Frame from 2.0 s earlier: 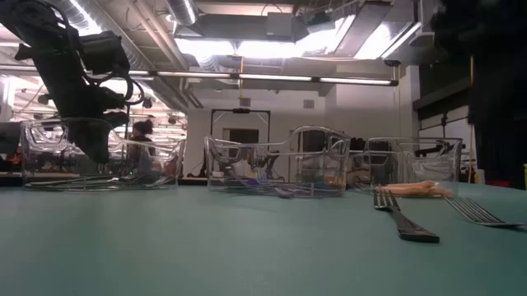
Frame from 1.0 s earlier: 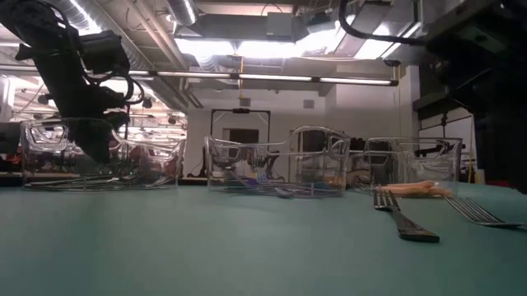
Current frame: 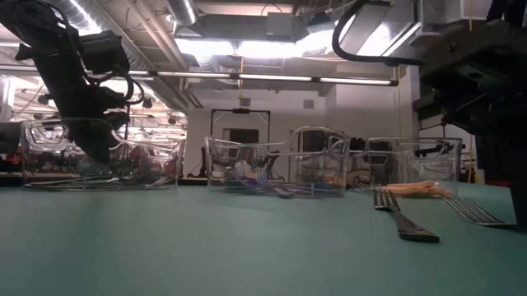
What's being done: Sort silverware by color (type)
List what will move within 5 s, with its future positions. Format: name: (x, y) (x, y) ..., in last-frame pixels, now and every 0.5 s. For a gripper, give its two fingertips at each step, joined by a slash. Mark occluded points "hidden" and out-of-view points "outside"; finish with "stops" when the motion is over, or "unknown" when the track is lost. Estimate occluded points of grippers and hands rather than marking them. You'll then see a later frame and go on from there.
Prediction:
fork with wooden handle: (496, 218) (494, 218) (490, 213) (487, 209) (471, 166) (465, 160) (446, 149) (433, 112) (419, 76) (406, 97) (404, 131)
robot's right gripper: outside outside outside (516, 229)/(516, 229) (480, 172)/(480, 172) (443, 156)/(444, 156) (409, 120)/(409, 120) (413, 64)/(413, 64) (410, 61)/(410, 61) (398, 74)/(398, 74) (389, 118)/(389, 118)

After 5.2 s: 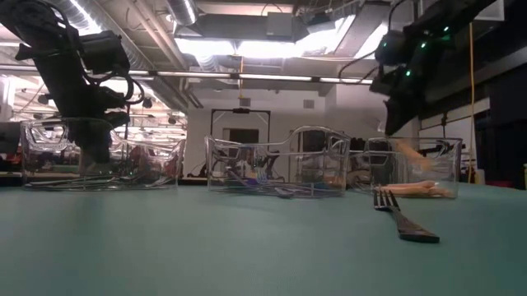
fork with wooden handle: (406, 149) (403, 167) (400, 176) (398, 183) stops
robot's left gripper: (103, 159)/(107, 160) (103, 159)/(107, 160) (103, 159)/(107, 160) (103, 159)/(107, 160) (103, 159)/(107, 160) (103, 159)/(107, 160) (103, 159)/(107, 160) (124, 134)/(128, 135) (158, 87)/(161, 84) (169, 65)/(173, 61) (211, 58)/(214, 52)
robot's right gripper: (388, 132)/(388, 132) (383, 155)/(383, 155) (380, 175)/(380, 175) (379, 184)/(379, 184) (379, 184)/(379, 184) (376, 184)/(381, 185) (373, 171)/(378, 172) (379, 129)/(384, 131) (417, 96)/(422, 98) (438, 54)/(442, 59) (420, 45)/(419, 54)

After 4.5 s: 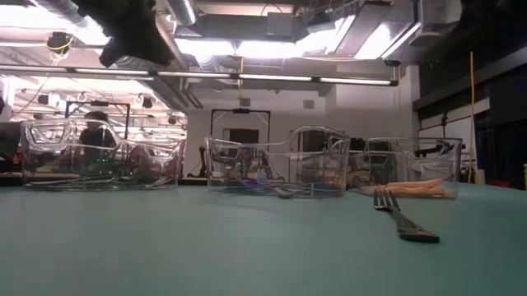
silver metal fork: (403, 220) (403, 220) (403, 220) (403, 220) (403, 220) (403, 220) (403, 220) (403, 220) (403, 220) (383, 216) (345, 195)
robot's left gripper: (169, 65)/(173, 61) (211, 58)/(214, 52) (242, 59)/(246, 52) (254, 48)/(259, 40) (254, 49)/(258, 42) stops
robot's right gripper: (438, 54)/(442, 59) (420, 45)/(419, 54) (425, 40)/(424, 49) (412, 12)/(409, 22) (380, 13)/(377, 23) (400, 6)/(385, 16) (410, 127)/(387, 128) (396, 191)/(377, 189) (402, 207)/(383, 204) (407, 232)/(391, 228) (392, 226)/(391, 226)

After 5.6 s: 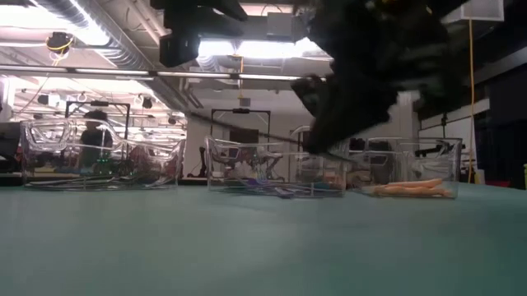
silver metal fork: (277, 140) (254, 59) (252, 58) (250, 56) (248, 54) (241, 56) (232, 68) (192, 76) (144, 82) (113, 116) (99, 147)
robot's left gripper: (244, 34)/(246, 22) (232, 37)/(236, 24) (222, 35)/(227, 22) (214, 26)/(219, 11) (212, 27)/(213, 26) (205, 37)/(205, 37) (212, 60)/(213, 59) (213, 80)/(213, 80) (149, 82)/(149, 82) (109, 117)/(109, 117) (103, 151)/(103, 151)
robot's right gripper: (315, 155)/(315, 155) (256, 68)/(255, 68) (241, 48)/(241, 48) (241, 50)/(241, 50) (241, 50)/(241, 50) (241, 50)/(240, 50) (263, 20)/(254, 19) outside outside outside outside

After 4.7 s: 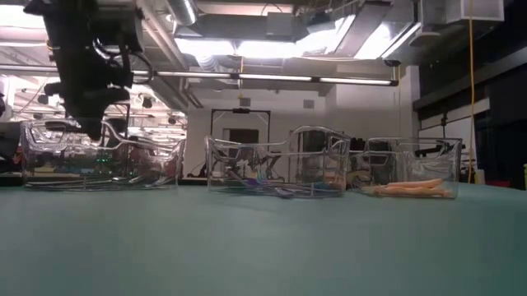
silver metal fork: (102, 136) (97, 154) (93, 169) (93, 170) (93, 175) stops
robot's left gripper: (97, 136)/(97, 136) (100, 158)/(100, 158) (85, 170)/(85, 170) (84, 170)/(84, 170) (84, 170)/(84, 170) (82, 167)/(87, 169) (132, 127)/(137, 126) (159, 31)/(161, 26) (141, 14)/(138, 6) (123, 22)/(117, 14) (130, 35)/(125, 28)
robot's right gripper: outside outside outside/(452, 9) (457, 24)/(442, 36) (453, 34)/(440, 45) (447, 48)/(435, 58) (444, 57)/(433, 66) stops

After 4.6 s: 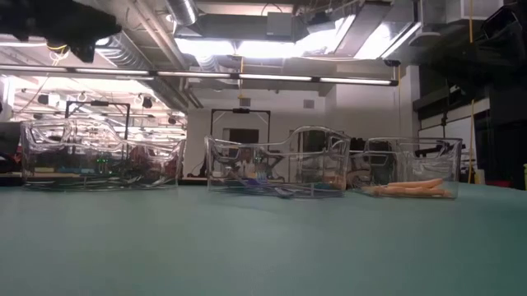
robot's left gripper: (121, 25)/(116, 18) (132, 41)/(127, 35) (138, 63)/(134, 59) (139, 70)/(136, 66) stops
robot's right gripper: (444, 56)/(433, 65) (444, 57)/(433, 66) (440, 59)/(430, 67) (436, 61)/(428, 68) (437, 61)/(428, 68) (444, 58)/(433, 65) (444, 58)/(433, 65) (444, 58)/(433, 65) (444, 58)/(433, 65) (444, 59)/(433, 66) (442, 67)/(431, 73)

